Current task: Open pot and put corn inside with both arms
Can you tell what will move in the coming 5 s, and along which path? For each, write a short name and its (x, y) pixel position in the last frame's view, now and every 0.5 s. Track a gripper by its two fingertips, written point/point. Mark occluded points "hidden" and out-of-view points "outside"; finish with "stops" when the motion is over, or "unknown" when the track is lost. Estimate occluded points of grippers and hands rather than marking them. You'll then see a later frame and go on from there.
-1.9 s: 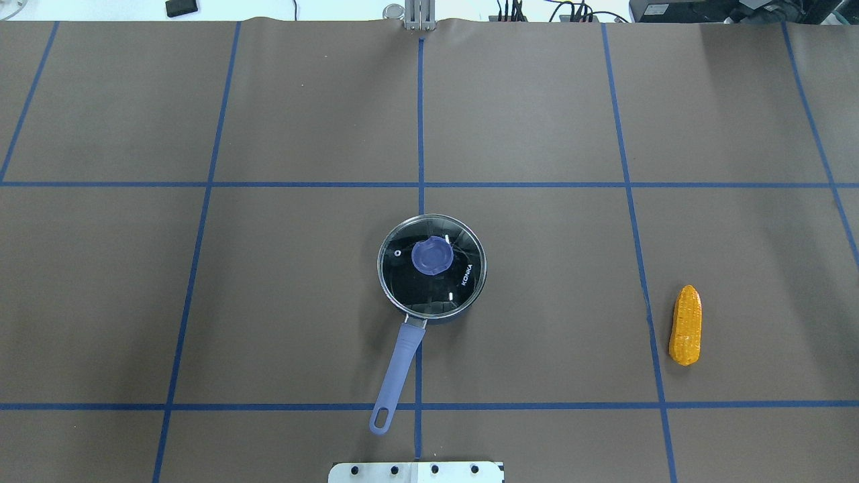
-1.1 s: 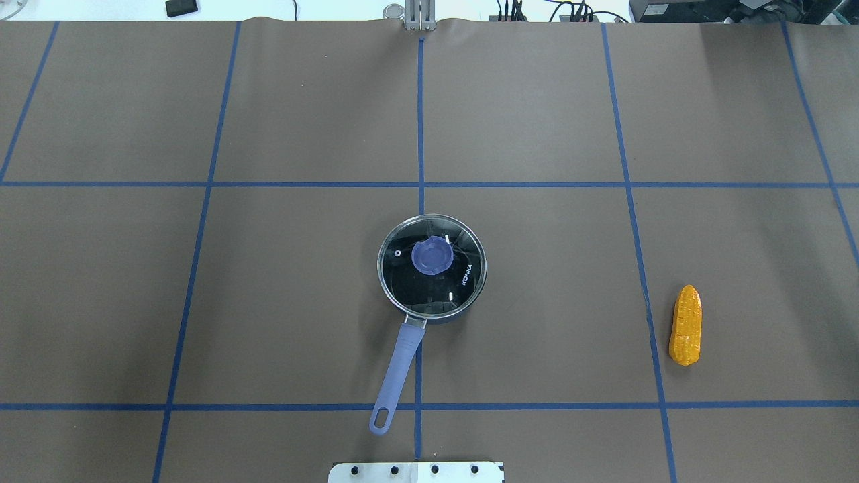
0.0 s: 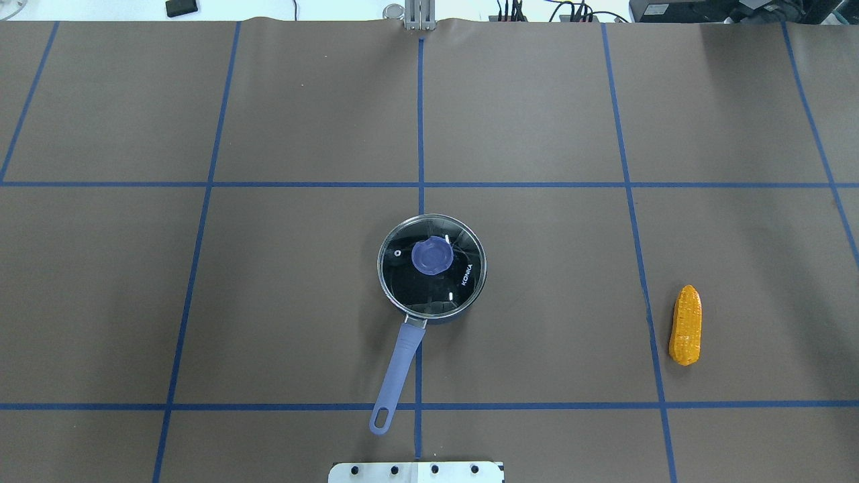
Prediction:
glass lid with blue knob: (432, 266) (432, 266) (432, 266) (432, 266) (432, 266) (432, 266) (432, 266) (431, 266) (424, 264) (345, 231) (237, 199)
robot's left gripper: outside outside (72, 108)/(122, 116) (236, 165)/(291, 160) (371, 229)/(428, 219) (405, 261)/(461, 251) (405, 261)/(459, 253) (413, 259)/(451, 255) (413, 255)/(454, 251) (330, 230)/(374, 233) (209, 170)/(251, 181)

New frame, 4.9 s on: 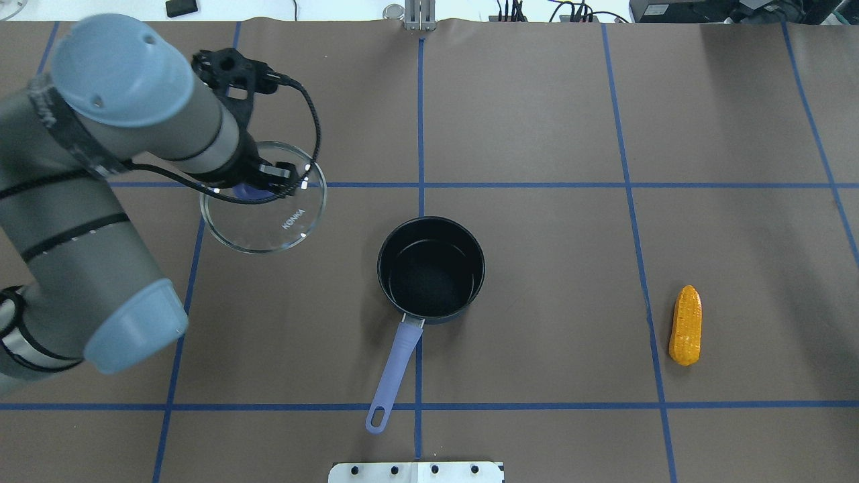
glass lid with blue knob: (263, 197) (174, 203) (106, 224) (83, 254) (76, 266) stops
robot's left gripper: (245, 184)/(287, 193) (133, 163)/(171, 178) (82, 207)/(114, 223) (56, 243)/(86, 258) (53, 252)/(81, 266) (54, 254)/(82, 269) (38, 237)/(77, 256) outside outside outside outside
robot's right gripper: outside outside outside outside outside outside outside (816, 171)/outside (733, 227)/(787, 233) (665, 279)/(718, 286) (661, 313)/(713, 317)

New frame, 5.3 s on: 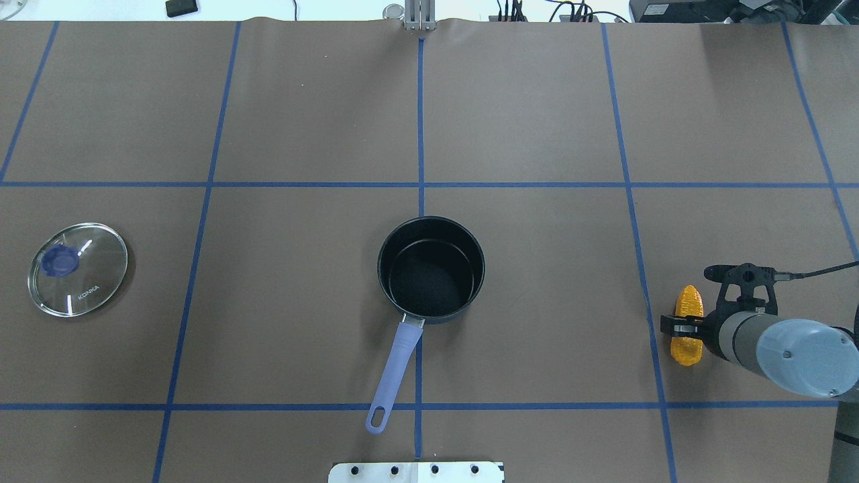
yellow corn cob: (687, 325) (675, 322) (584, 277) (503, 251) (436, 247) (434, 272) (440, 279) (447, 283) stops
robot's right gripper: (668, 319)/(719, 322) (659, 316)/(683, 317) (572, 274)/(595, 276) (474, 229)/(499, 234) (424, 226)/(452, 232) (414, 201)/(469, 213) (525, 106)/(582, 112) (719, 63)/(776, 55) outside outside outside

